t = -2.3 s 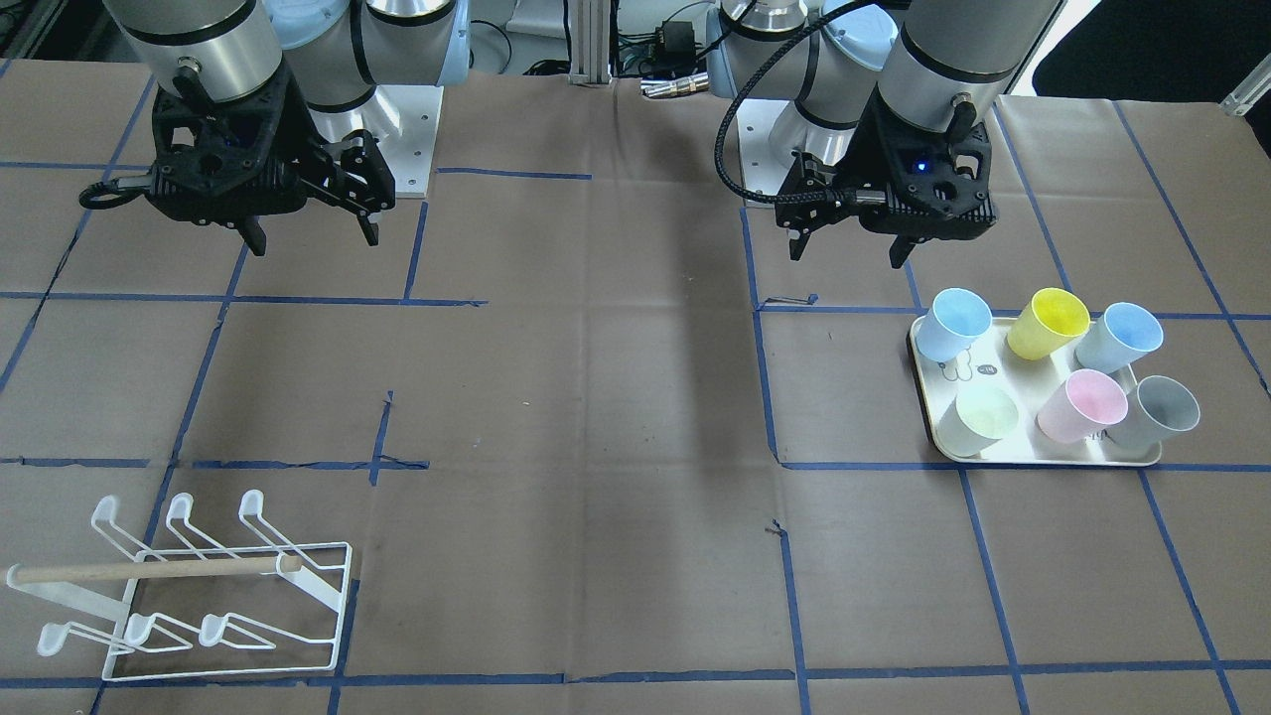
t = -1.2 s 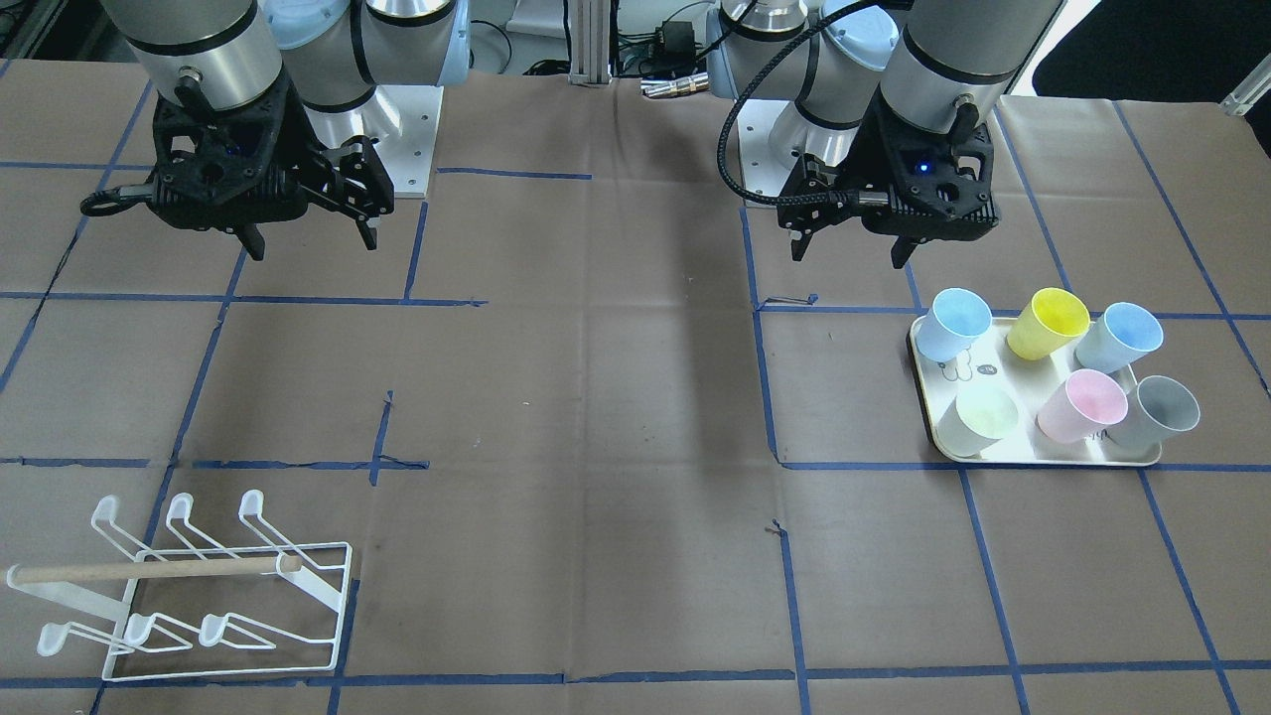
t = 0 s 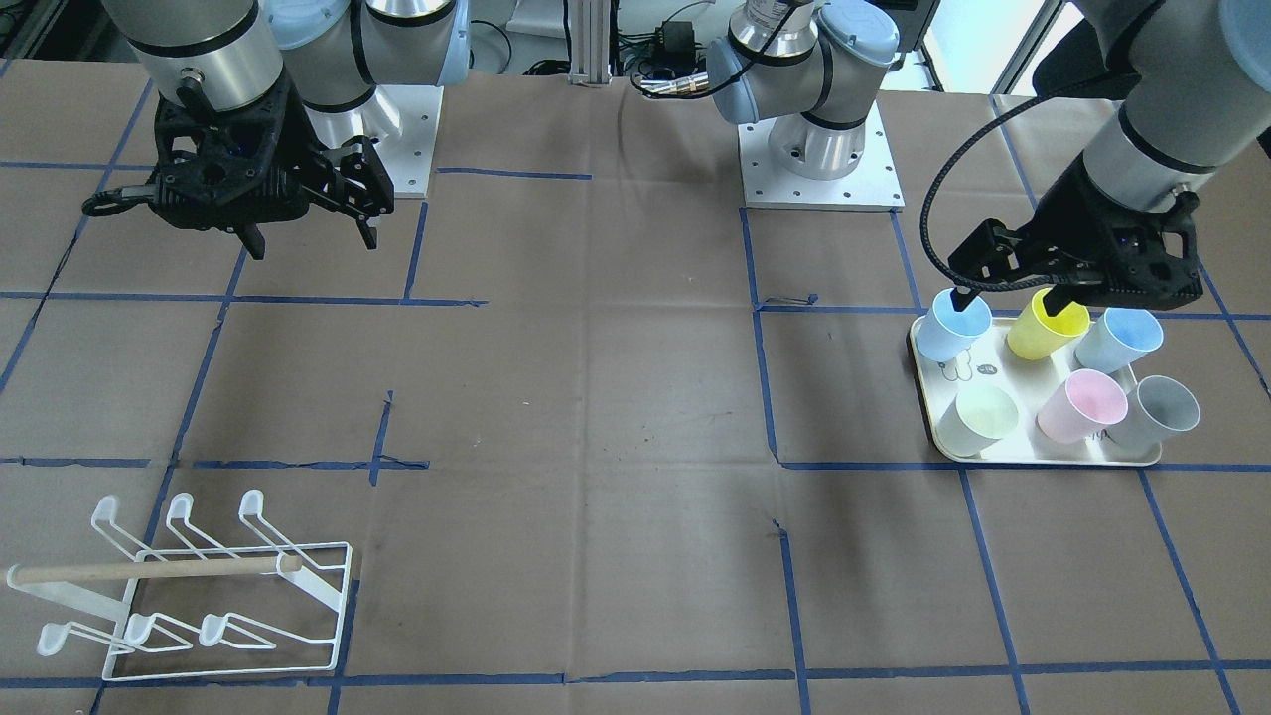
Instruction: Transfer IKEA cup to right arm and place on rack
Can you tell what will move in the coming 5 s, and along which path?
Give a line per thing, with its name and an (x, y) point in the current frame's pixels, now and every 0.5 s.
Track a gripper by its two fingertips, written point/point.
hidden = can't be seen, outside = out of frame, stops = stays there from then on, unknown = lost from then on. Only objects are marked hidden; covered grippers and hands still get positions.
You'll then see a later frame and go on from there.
white cup: (977, 417) (977, 417) (977, 417) (977, 417) (977, 417) (977, 417) (995, 414) (1016, 411) (1017, 419) (999, 439) (954, 452)
robot's left gripper: (1042, 309)/(958, 304) (1065, 334)/(986, 328) (1033, 377)/(959, 372) (995, 401)/(928, 396) (978, 404)/(914, 399) (972, 406)/(922, 402) (955, 405)/(953, 405) (990, 403)/(987, 403) (1026, 361)/(1023, 361) (1021, 347)/(1017, 347) (925, 438)/(922, 437)

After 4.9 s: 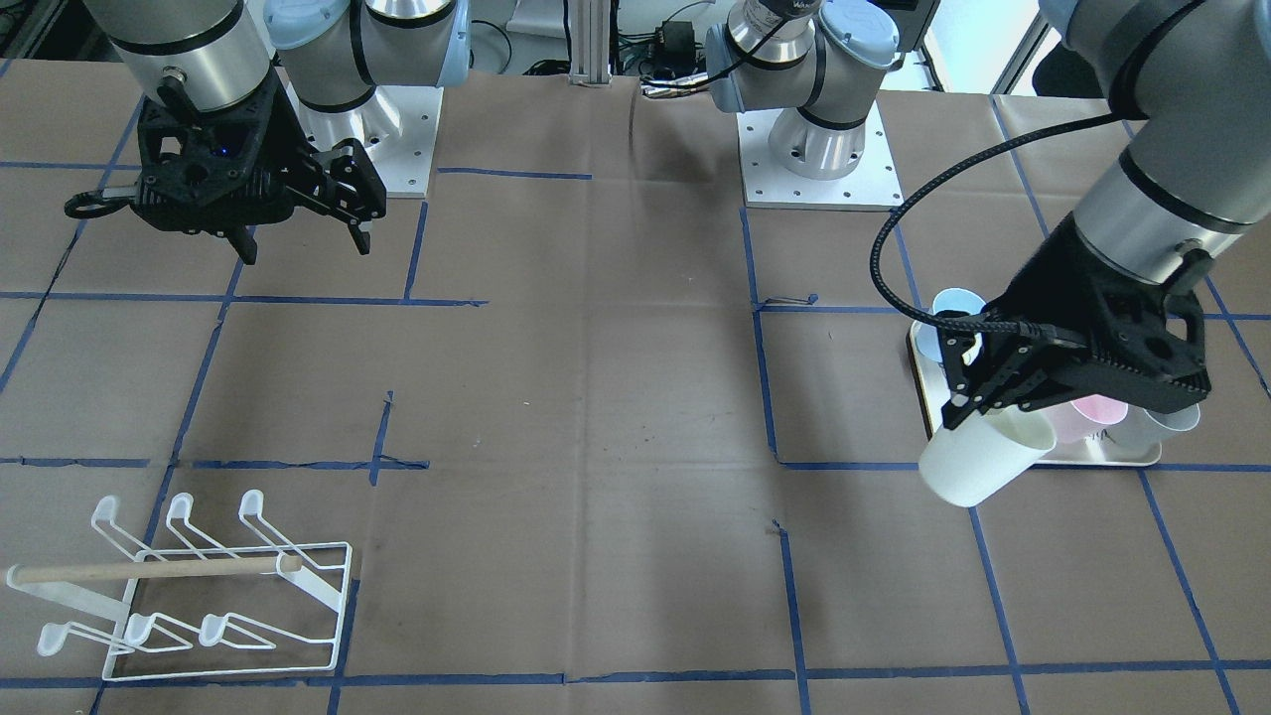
white cup: (985, 455) (842, 443) (698, 432) (612, 423) stops
robot's left gripper: (955, 418)/(951, 417) (794, 476)/(790, 474) (637, 431)/(635, 429) (589, 386)/(586, 384) stops
robot's right gripper: (362, 248)/(260, 257) (362, 251)/(260, 260) (363, 266)/(259, 275) (376, 312)/(272, 327) (370, 336)/(296, 355) (343, 382)/(326, 395) (405, 402)/(421, 399) (430, 401)/(459, 403) (436, 424)/(465, 416) (469, 434)/(490, 415) (497, 428)/(504, 417)

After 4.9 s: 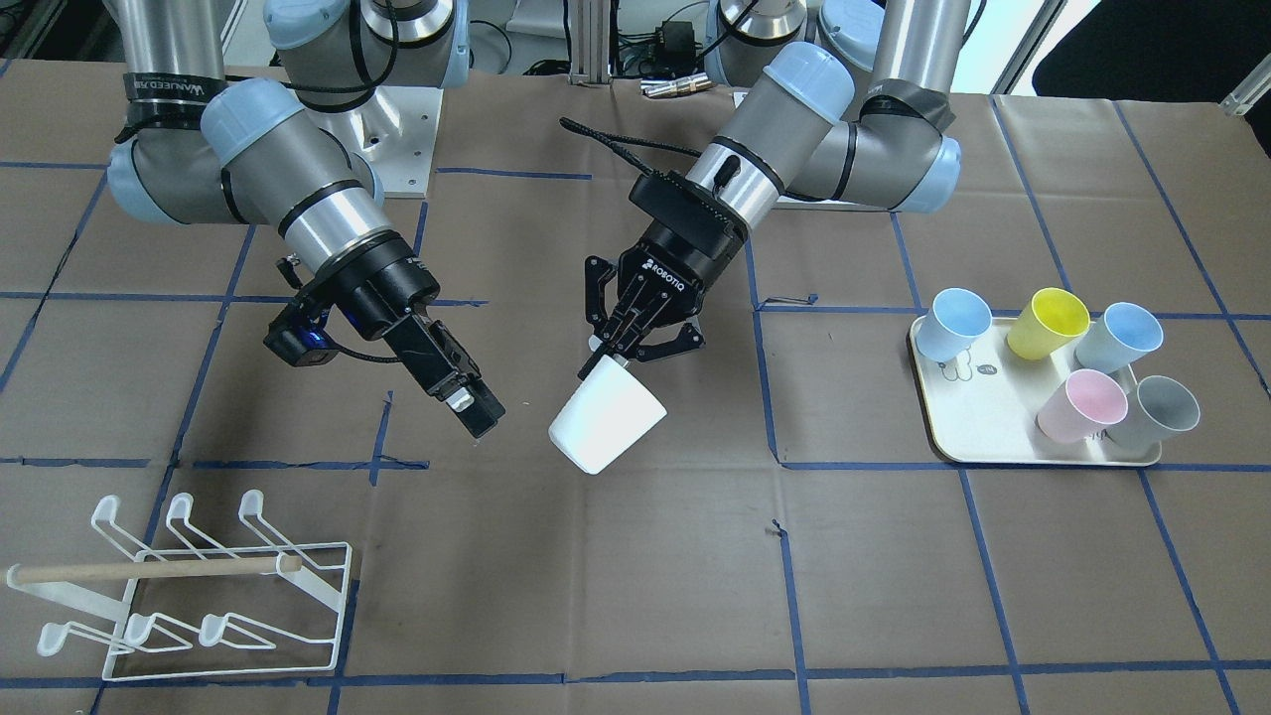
white cup: (606, 417) (606, 417) (606, 417) (606, 417) (607, 415) (609, 414) (609, 414) (599, 420) (511, 470) (398, 524) (279, 564)
robot's left gripper: (587, 383)/(584, 381) (587, 384)/(584, 381) (587, 383)/(584, 381) (587, 383)/(584, 381) (587, 384)/(584, 381) (587, 383)/(584, 381) (605, 393)/(570, 365) (662, 396)/(585, 341) (777, 367)/(693, 324) (856, 330)/(774, 302) (907, 309)/(820, 295)
robot's right gripper: (486, 430)/(497, 417) (544, 425)/(540, 414) (569, 427)/(560, 414) (589, 438)/(577, 424) (597, 443)/(584, 428) (604, 442)/(593, 432) (604, 442)/(593, 432) (598, 446)/(588, 437) (505, 498)/(499, 493) (396, 547)/(367, 554) (250, 579)/(178, 588)

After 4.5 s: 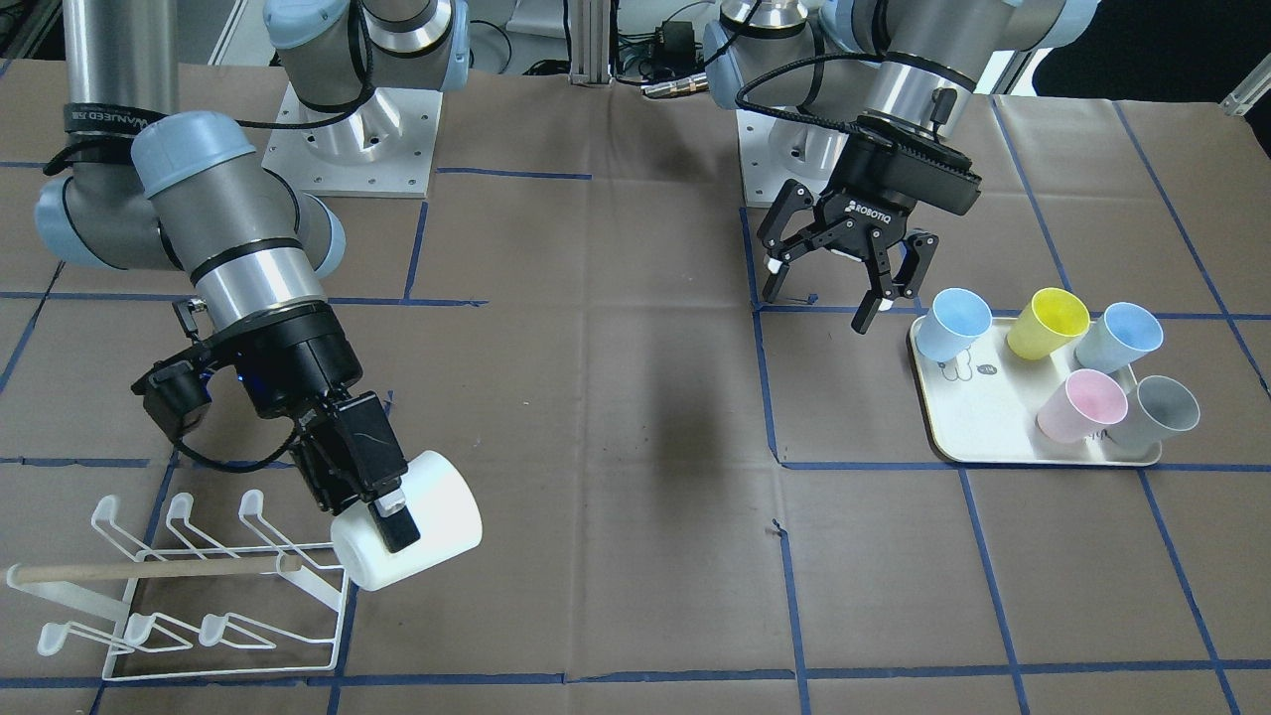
white cup: (407, 520) (289, 561) (171, 601) (140, 629) (147, 651) (179, 648) (212, 644) (233, 641) stops
robot's left gripper: (851, 332)/(769, 304) (903, 309)/(817, 294) (911, 310)/(811, 305) (907, 309)/(811, 304) (926, 297)/(830, 295) (924, 293)/(829, 291) (966, 285)/(882, 283) (1001, 275)/(930, 275) (999, 277)/(934, 276) (977, 308)/(915, 307) (956, 320)/(897, 319)
robot's right gripper: (406, 542)/(380, 549) (261, 577)/(192, 587) (179, 610)/(90, 614) (157, 647)/(69, 645) (170, 664)/(87, 662) (193, 659)/(114, 657) (212, 651)/(136, 650) (231, 642)/(129, 641) (223, 640)/(115, 639) (204, 620)/(87, 620) (236, 560)/(104, 576)

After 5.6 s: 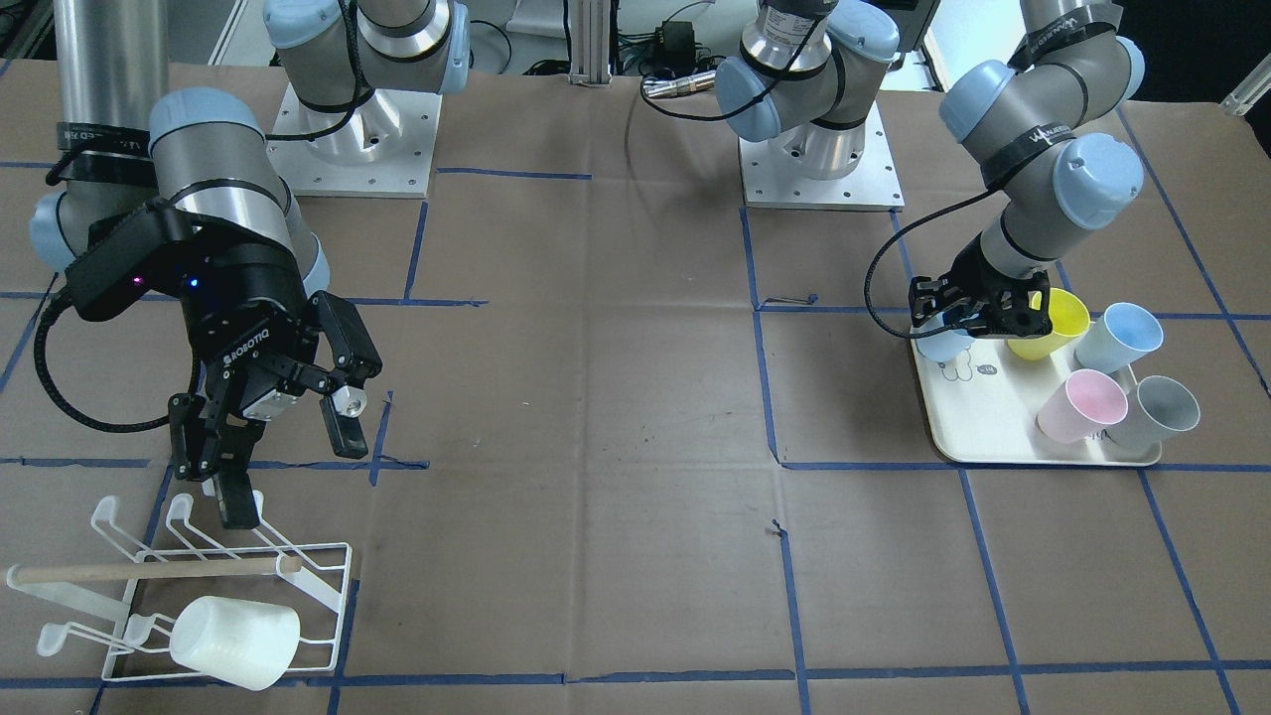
light blue cup: (953, 324) (997, 314) (1040, 304) (1064, 305) (951, 378) (837, 452) (741, 460) (655, 454) (635, 445) (614, 436) (598, 429)
robot's left gripper: (948, 321)/(911, 321) (957, 324)/(955, 324) (1026, 290)/(1024, 290) (1041, 286)/(1039, 286) (966, 396)/(964, 395) (815, 433)/(812, 431) (720, 417)/(718, 415) (638, 419)/(635, 417) (591, 405)/(589, 403) (579, 396)/(577, 394) (580, 395)/(578, 393)
robot's right gripper: (342, 458)/(243, 523) (377, 423)/(312, 501) (395, 421)/(355, 493) (387, 443)/(373, 498) (416, 459)/(416, 490) (434, 459)/(441, 474) (441, 466)/(448, 470) (462, 462)/(465, 464) (482, 458)/(494, 451) (497, 454)/(512, 443) (529, 442)/(540, 434)

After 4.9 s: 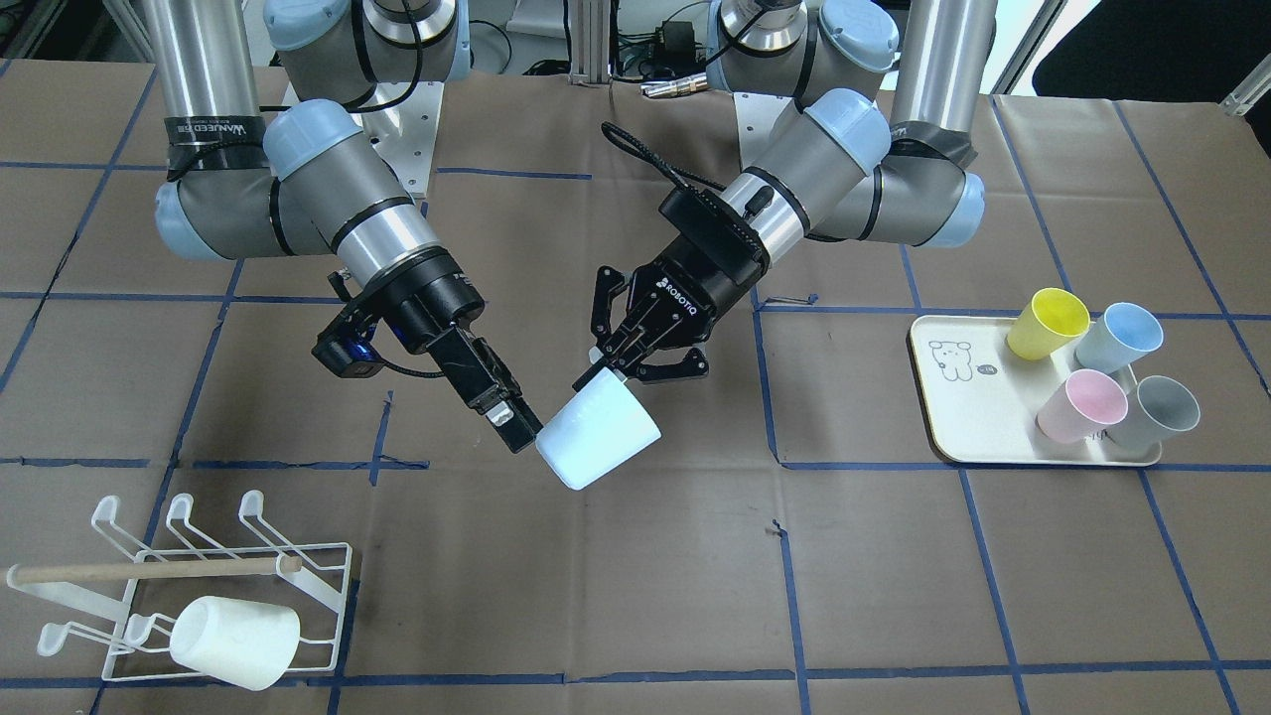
light blue cup: (598, 429) (598, 429) (598, 429) (598, 429) (598, 429) (598, 429) (598, 429) (592, 432) (528, 458) (434, 491) (285, 536)
robot's left gripper: (580, 395)/(578, 393) (581, 396)/(580, 394) (580, 395)/(578, 393) (579, 396)/(577, 394) (579, 396)/(577, 394) (579, 395)/(577, 393) (593, 405)/(577, 389) (675, 432)/(605, 371) (823, 436)/(736, 376) (893, 423)/(805, 377) (951, 405)/(860, 381)
robot's right gripper: (523, 445)/(534, 436) (547, 440)/(554, 431) (570, 443)/(572, 432) (582, 458)/(583, 445) (589, 467)/(587, 453) (593, 471)/(591, 459) (594, 469)/(592, 459) (594, 469)/(593, 459) (558, 487)/(560, 479) (445, 522)/(436, 533) (311, 557)/(261, 582)

